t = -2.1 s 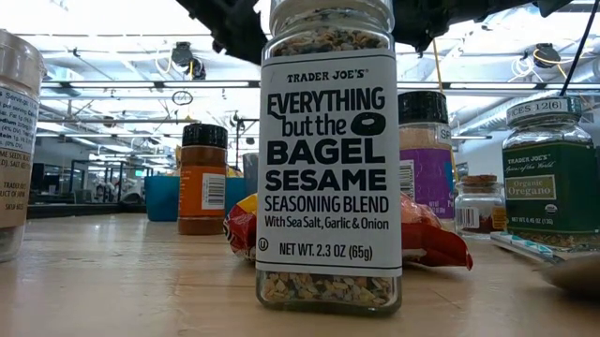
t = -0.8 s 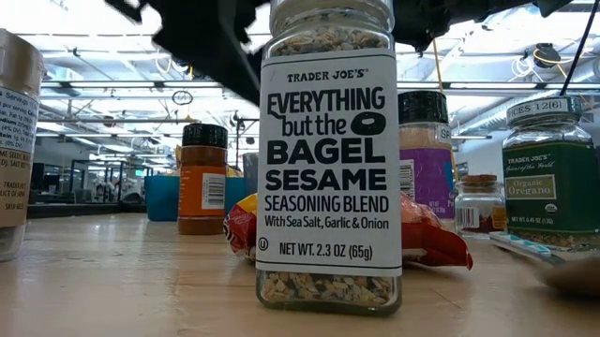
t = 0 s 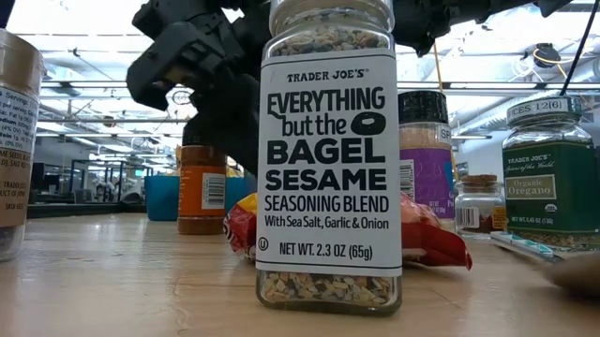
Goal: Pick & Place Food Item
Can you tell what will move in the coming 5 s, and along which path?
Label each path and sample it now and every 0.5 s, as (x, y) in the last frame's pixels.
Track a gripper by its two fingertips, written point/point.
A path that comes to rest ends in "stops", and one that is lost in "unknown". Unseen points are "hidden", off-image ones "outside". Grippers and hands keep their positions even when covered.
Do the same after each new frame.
red and yellow snack bag: (345, 229) (340, 223) (318, 204) (299, 92) (298, 71) (292, 130) (283, 156) (279, 167) stops
robot's left gripper: (301, 186)/(288, 186) (299, 209)/(291, 211) (285, 202)/(285, 202) (271, 21)/(271, 21) (267, 35)/(267, 35) (262, 114)/(263, 114) (247, 140)/(247, 140) (249, 150)/(249, 150) (256, 160)/(257, 160) (243, 115)/(252, 107) (91, 125)/(70, 93)

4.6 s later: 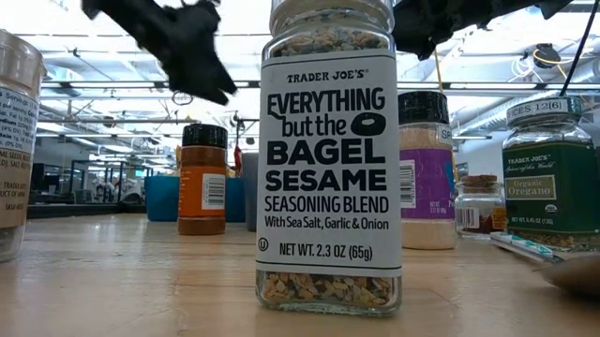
orange and white snack packet: hidden hidden hidden hidden (62, 148) (180, 47) (281, 23) (298, 33) (299, 32) (299, 25) (298, 15)
robot's left gripper: (229, 104)/(237, 93) (64, 143)/(34, 109) outside outside (52, 164)/(49, 162) outside (280, 12)/(281, 9) (292, 37)/(293, 35) (292, 35)/(293, 33) (289, 19)/(289, 3) (275, 37)/(279, 12)
robot's right gripper: (372, 34)/(372, 41) (372, 34)/(372, 40) (371, 30)/(371, 35) (371, 30)/(371, 36) (369, 20)/(369, 27) (366, 20)/(366, 27) (339, 34)/(341, 29) (303, 36)/(306, 11) (303, 34)/(304, 25) (315, 16)/(315, 16) outside

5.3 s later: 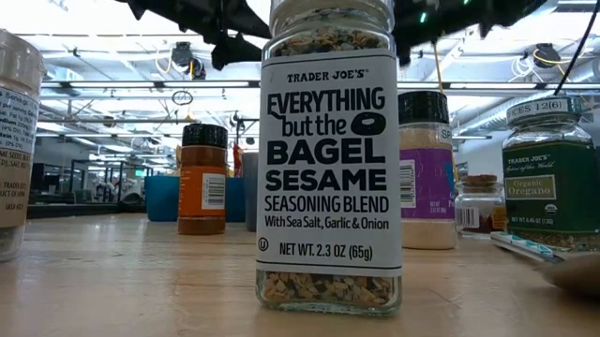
green-label oregano jar: (549, 174) (549, 174) (549, 174) (549, 174) (549, 174) (549, 174) (552, 174) (558, 173) (560, 173) (562, 173) (556, 172)
robot's left gripper: (270, 60)/(275, 39) (270, 74)/(280, 59) (277, 89)/(287, 76) (277, 89)/(287, 76) (277, 90)/(287, 76) (279, 86)/(289, 71) stops
robot's right gripper: (351, 51)/(351, 51) (348, 132)/(348, 132) (338, 152)/(338, 152) (343, 127)/(351, 129) (392, 78)/(394, 85) (452, 125)/(447, 135) (479, 162)/(472, 173) (479, 160)/(470, 173) (467, 94)/(457, 118) (549, 80)/(508, 105) (565, 128)/(523, 137)

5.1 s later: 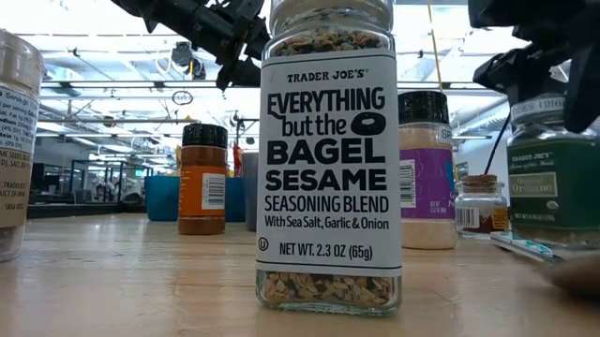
green-label oregano jar: (555, 171) (447, 66) hidden hidden hidden hidden hidden hidden hidden hidden hidden
robot's left gripper: (278, 87)/(290, 69) (279, 80)/(289, 62) (235, 32)/(239, 16) (207, 49)/(212, 36) (201, 52)/(206, 40) (201, 52)/(206, 40) (201, 53)/(207, 39) (201, 53)/(207, 39) (192, 59)/(196, 47) (157, 78)/(155, 65) (150, 108)/(146, 94)
robot's right gripper: (559, 123)/(523, 132) (449, 44)/(442, 62) (374, 74)/(379, 83) (370, 143)/(376, 145) (363, 161)/(369, 161) (364, 136)/(374, 137) (422, 92)/(416, 99) (483, 136)/(450, 146) (498, 153)/(461, 161) (513, 119)/(475, 133) (530, 102)/(489, 117)

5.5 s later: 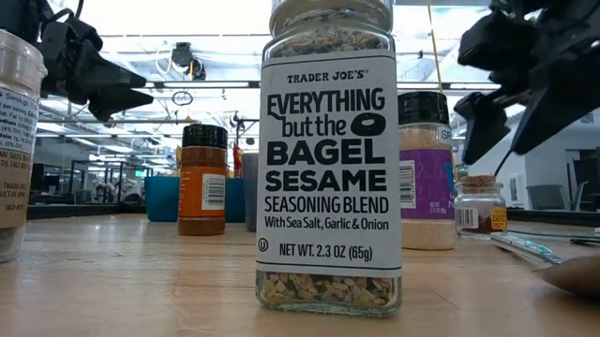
small corked glass jar: (480, 207) (480, 207) (466, 193) (414, 126) hidden hidden hidden hidden hidden hidden hidden
robot's right gripper: (511, 139)/(470, 148) (505, 180)/(464, 182) (484, 178)/(461, 179) (440, 102)/(429, 106) (381, 93)/(385, 96) (354, 149)/(360, 151) (345, 177)/(350, 177) (340, 165)/(343, 163) (379, 84)/(365, 91) (438, 23)/(395, 54) (445, 112)/(397, 126)

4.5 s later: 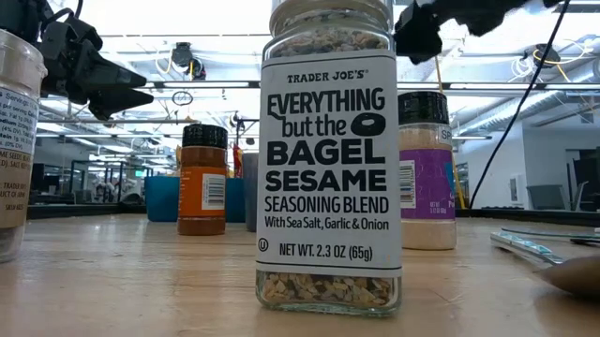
purple-label spice jar: (424, 170) (424, 170) (421, 169) (396, 102) hidden hidden hidden hidden hidden hidden hidden
robot's left gripper: (154, 100)/(146, 83) (154, 100)/(146, 83) (154, 100)/(146, 83) (154, 100)/(146, 83) (154, 100)/(146, 83) (154, 100)/(146, 83) (154, 100)/(146, 83) (154, 100)/(146, 83) (154, 100)/(146, 83) (154, 97)/(148, 79) (156, 64)/(146, 35)
robot's right gripper: (438, 23)/(395, 54) (445, 112)/(397, 126) (435, 117)/(405, 127) (409, 36)/(394, 54) (385, 71)/(388, 77) (380, 138)/(388, 138) (377, 154)/(386, 153) (374, 137)/(387, 136) (423, 88)/(425, 101) (456, 60)/(439, 78) (456, 45)/(438, 65)

